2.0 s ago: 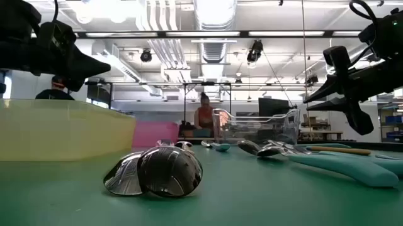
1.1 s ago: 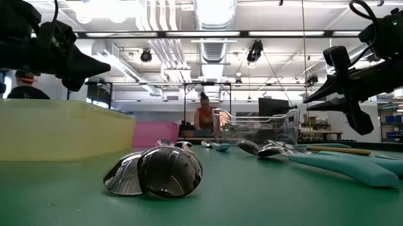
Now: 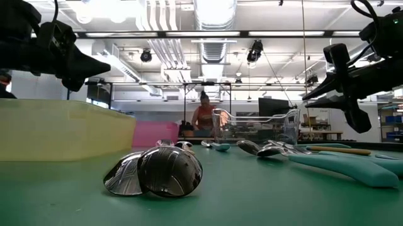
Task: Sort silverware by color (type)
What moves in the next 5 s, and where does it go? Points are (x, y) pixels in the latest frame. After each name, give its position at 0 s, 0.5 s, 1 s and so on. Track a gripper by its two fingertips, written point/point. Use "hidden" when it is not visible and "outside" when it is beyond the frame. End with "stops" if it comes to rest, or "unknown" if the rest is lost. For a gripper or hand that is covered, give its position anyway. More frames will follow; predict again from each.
robot's left gripper: (109, 69)/(109, 69) (109, 69)/(109, 69) (109, 69)/(109, 69) (110, 49)/(110, 49) (105, 11)/(105, 11) outside (142, 23)/(142, 23) (138, 7)/(138, 7) (139, 6)/(139, 6) (139, 13)/(139, 13) (140, 14)/(140, 14)
robot's right gripper: (304, 110)/(307, 115) (301, 57)/(299, 63) (303, 15)/(299, 22) (264, 19)/(262, 24) (246, 44)/(247, 46) (232, 49)/(233, 50) (217, 54)/(218, 56) (274, 97)/(276, 98) (309, 122)/(311, 122) (307, 136)/(312, 135) (302, 147)/(308, 146)

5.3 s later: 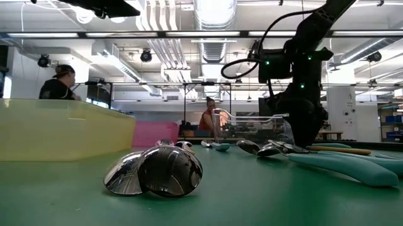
wooden-handled fork: (324, 149) (324, 149) (311, 134) (255, 100) (215, 78) (235, 99) (251, 109) (252, 123) (253, 133) stops
robot's right gripper: (299, 153)/(305, 152) (301, 154)/(303, 153) (287, 133)/(287, 133) (217, 66)/(217, 67) (201, 73)/(201, 73) (237, 100)/(237, 100) (240, 109)/(240, 109) (244, 126)/(244, 126) (245, 134)/(245, 134) stops

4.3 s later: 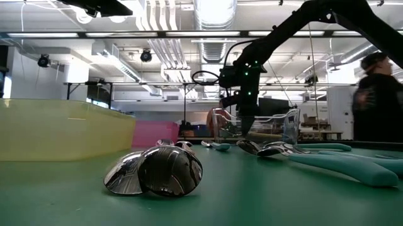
robot's left gripper: (133, 14)/(133, 14) (133, 14)/(133, 14) (133, 14)/(133, 14) (133, 14)/(133, 14) (133, 15)/(133, 15) (133, 15)/(133, 15) (132, 38)/(132, 38) (144, 51)/(144, 51) (153, 52)/(153, 52) (152, 60)/(152, 60) (159, 56)/(159, 56)
robot's right gripper: (244, 135)/(244, 134) (243, 135)/(243, 134) (243, 134)/(243, 134) (248, 135)/(248, 135) (247, 135)/(247, 135) (245, 133)/(246, 132) (220, 78)/(221, 79) (230, 36)/(230, 37) (244, 46)/(244, 48) (248, 59)/(248, 60) (278, 84)/(277, 85)

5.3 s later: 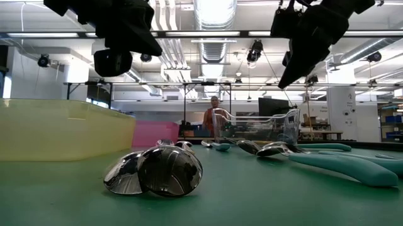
robot's left gripper: (158, 53)/(158, 53) (170, 36)/(170, 36) (178, 11)/(178, 11) (191, 13)/(191, 13) (197, 19)/(197, 19) (209, 48)/(209, 48) (226, 77)/(226, 77) (242, 105)/(240, 106) (245, 124)/(237, 127) (240, 125)/(230, 129) (244, 125)/(232, 129)
robot's right gripper: (280, 86)/(280, 88) (289, 87)/(289, 89) (320, 84)/(319, 87) (328, 82)/(326, 85) (293, 69)/(292, 70) (271, 51)/(270, 52) outside/(275, 2) (282, 11)/(280, 12) (285, 7)/(283, 9) stops

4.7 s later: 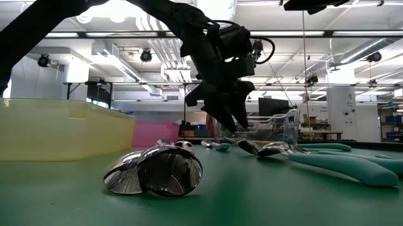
large teal-handled spoon: (239, 147) (239, 147) (239, 147) (238, 132) (236, 114) (220, 98) (165, 87) (111, 75) (57, 81) (52, 96) (49, 105)
teal-handled utensil: (216, 146) (215, 146) (214, 146) (207, 146) (198, 146) (191, 146) stops
robot's left gripper: (244, 124)/(233, 128) (244, 127)/(233, 131) (241, 142)/(230, 146) (237, 144)/(235, 145) (237, 139)/(237, 139) (229, 67)/(229, 67) (179, 34)/(179, 34) (128, 70)/(128, 70) (85, 87)/(85, 87) (86, 100)/(86, 100) (72, 112)/(72, 112)
robot's right gripper: (285, 7)/(283, 8) (285, 7)/(283, 8) (285, 8)/(283, 9) (284, 8)/(283, 9) (284, 8)/(283, 9) (284, 8)/(283, 9) (281, 7)/(280, 8) outside (272, 5)/(271, 5) (268, 12)/(268, 13) (268, 13)/(268, 13)

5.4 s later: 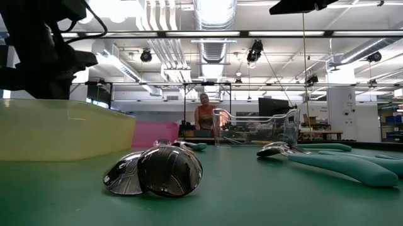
robot's left gripper: (63, 117)/(63, 117) (59, 119)/(59, 119) (71, 120)/(71, 120) (70, 127)/(70, 127) (66, 135)/(66, 135) (61, 141)/(61, 141) (61, 141)/(61, 141) (61, 141)/(61, 141) (60, 141)/(60, 141) (59, 142)/(60, 141) (61, 128)/(68, 127)

